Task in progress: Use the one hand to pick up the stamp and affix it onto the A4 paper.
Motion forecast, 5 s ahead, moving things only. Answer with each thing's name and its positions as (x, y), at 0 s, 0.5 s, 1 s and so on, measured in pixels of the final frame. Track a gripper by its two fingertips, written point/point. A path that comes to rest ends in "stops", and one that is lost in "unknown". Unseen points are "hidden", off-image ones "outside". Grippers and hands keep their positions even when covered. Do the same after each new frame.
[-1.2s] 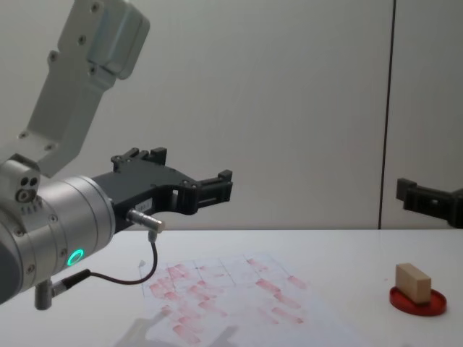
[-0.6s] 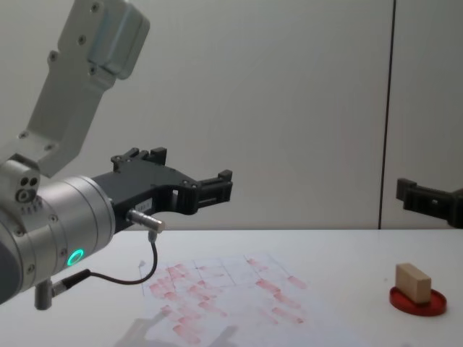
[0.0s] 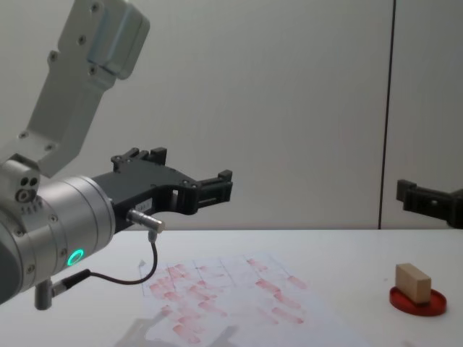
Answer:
wooden block stamp: (413, 283) (413, 283) (413, 283) (413, 283) (415, 283) (425, 284) (438, 289) (435, 291) (415, 278) (378, 246) (342, 230)
round red ink pad: (417, 301) (417, 301) (417, 301) (417, 301) (417, 301) (421, 301) (433, 302) (429, 303) (421, 301) (416, 299) (412, 298)
right gripper: (402, 191)/(462, 189) (404, 210)/(462, 207) (395, 245)/(455, 242) (394, 268)/(442, 264) (402, 279)/(429, 277) (421, 281)/(438, 279) (433, 284)/(451, 283) (430, 285)/(448, 285) (409, 272)/(427, 272) (372, 240)/(390, 238) (336, 225)/(353, 223)

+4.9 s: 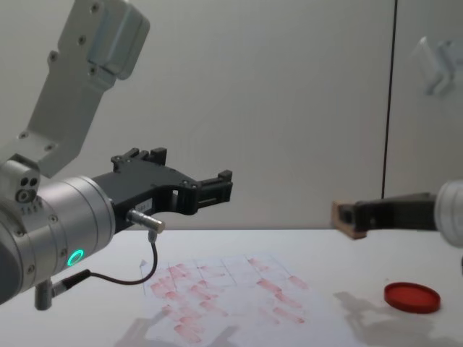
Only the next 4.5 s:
wooden block stamp: (349, 220) (315, 273) (307, 294) (305, 299) (315, 269) (337, 228) (387, 231) (419, 258) (419, 270) (418, 283)
right gripper: (343, 214)/(360, 212) (309, 268)/(326, 265) (301, 290)/(318, 286) (300, 296)/(316, 292) (310, 266)/(327, 263) (334, 226)/(350, 223) (383, 227)/(400, 225) (412, 253)/(432, 251) (401, 259)/(434, 256) (389, 264)/(435, 260)

